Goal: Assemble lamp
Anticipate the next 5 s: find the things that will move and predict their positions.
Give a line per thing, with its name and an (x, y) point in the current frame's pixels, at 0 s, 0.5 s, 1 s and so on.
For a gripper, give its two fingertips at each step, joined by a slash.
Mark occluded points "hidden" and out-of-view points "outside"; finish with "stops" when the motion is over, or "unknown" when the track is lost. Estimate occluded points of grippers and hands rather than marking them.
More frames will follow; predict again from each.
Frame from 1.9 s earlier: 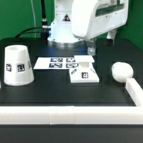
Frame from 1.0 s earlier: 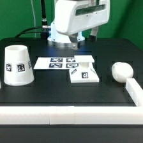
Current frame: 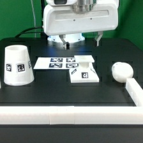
white square lamp base: (84, 70) (84, 70) (85, 70) (85, 70) (85, 70) (89, 75) (100, 85) (112, 92) (119, 97) stops
gripper: (69, 49)/(92, 46) (70, 49)/(95, 48) (72, 58)/(96, 57) (73, 63)/(96, 61) (76, 63)/(93, 61) (79, 67)/(97, 65) (92, 78)/(112, 76) (106, 85)/(128, 82) (107, 88)/(133, 85) (104, 87)/(134, 84) (104, 63)/(131, 61)

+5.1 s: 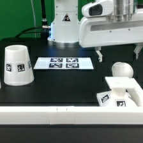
white lamp bulb: (122, 72) (122, 72) (122, 72) (122, 72) (122, 72) (122, 72) hidden hidden (120, 44) (121, 46) (116, 32)
gripper: (106, 61)/(132, 59) (108, 61)/(134, 59) (114, 62)/(138, 60) (112, 62)/(135, 61) (111, 67)/(134, 66) (112, 75)/(135, 74) (113, 77)/(132, 76) (113, 76)/(132, 74) (109, 49)/(129, 45) (108, 53)/(130, 49) (104, 37)/(127, 34)

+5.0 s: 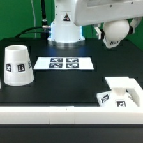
white lamp bulb: (116, 32) (117, 37) (118, 41) (119, 43) (122, 46) (123, 49) (123, 53) (125, 53) (127, 54) (126, 57) (124, 59)
gripper: (104, 37)/(127, 34) (103, 41)/(127, 37) (106, 42)/(131, 40) (109, 43)/(133, 41) (111, 45)/(134, 43) (114, 48)/(136, 47) (114, 51)/(136, 50) (116, 52)/(138, 51) (119, 52)/(141, 50) (117, 56)/(139, 55) (115, 58)/(136, 56)

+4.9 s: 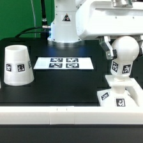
gripper: (116, 58)/(137, 57) (115, 56)/(137, 56) (112, 55)/(138, 54) (113, 38)/(139, 39) (112, 37)/(139, 38) (110, 47)/(136, 43) (112, 48)/(137, 42) (111, 52)/(134, 46) (111, 56)/(130, 50) (111, 56)/(130, 50) (109, 55)/(134, 52)

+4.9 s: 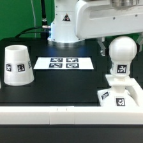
gripper: (109, 55)/(134, 52) (110, 54)/(136, 54) (112, 53)/(136, 56) (109, 53)/(140, 54) (107, 55)/(140, 52) (108, 56)/(135, 50) (112, 57)/(130, 50) (121, 58)/(125, 50) (129, 59)/(121, 51) (128, 60)/(117, 52) (127, 60)/(117, 53)

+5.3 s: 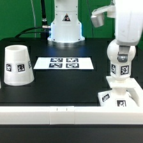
gripper: (123, 60)/(123, 53) (118, 59)/(132, 53) (113, 58)/(134, 54) (107, 57)/(134, 56) (109, 56)/(135, 58) (110, 56)/(135, 59) (107, 56)/(139, 57) (106, 59)/(139, 56) (111, 61)/(135, 54) (113, 62)/(129, 54) (118, 63)/(122, 54)

